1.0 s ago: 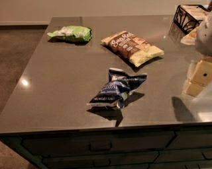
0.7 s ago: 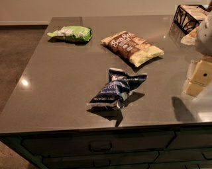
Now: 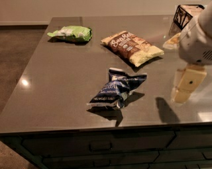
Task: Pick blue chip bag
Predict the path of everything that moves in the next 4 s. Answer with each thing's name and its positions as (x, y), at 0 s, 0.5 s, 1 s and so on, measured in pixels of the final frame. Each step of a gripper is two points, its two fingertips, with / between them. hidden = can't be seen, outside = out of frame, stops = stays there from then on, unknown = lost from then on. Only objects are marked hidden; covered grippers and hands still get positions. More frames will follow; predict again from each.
blue chip bag: (117, 89) (117, 89) (117, 89) (116, 88) (115, 87) (114, 85) (111, 82) (111, 67) (112, 51)
robot gripper: (177, 101)/(164, 46) (161, 115)/(144, 60) (143, 120)/(125, 68) (134, 115)/(120, 71) (124, 109)/(116, 75) (117, 102)/(112, 76) (113, 91)/(111, 73) (114, 73)/(111, 55) (115, 55)/(112, 38)

